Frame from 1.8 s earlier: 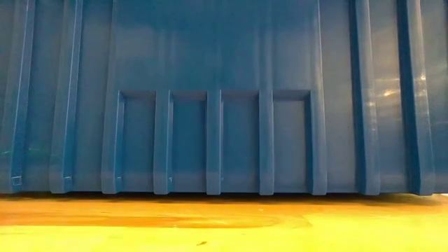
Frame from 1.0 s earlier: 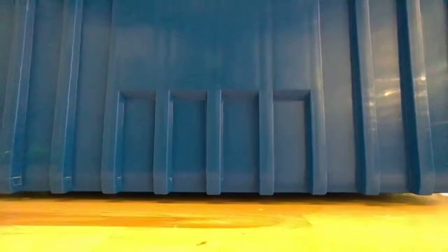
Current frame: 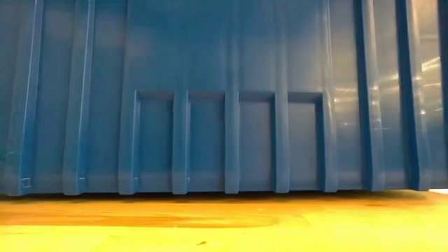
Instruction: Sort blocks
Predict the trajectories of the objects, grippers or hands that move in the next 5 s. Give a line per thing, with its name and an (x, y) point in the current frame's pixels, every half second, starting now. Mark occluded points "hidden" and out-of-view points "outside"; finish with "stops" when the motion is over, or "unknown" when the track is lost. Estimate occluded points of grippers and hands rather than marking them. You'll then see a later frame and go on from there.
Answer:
blue plastic bin: (230, 95) (228, 95) (227, 95) (201, 94) (195, 94) (194, 94) (190, 95) stops

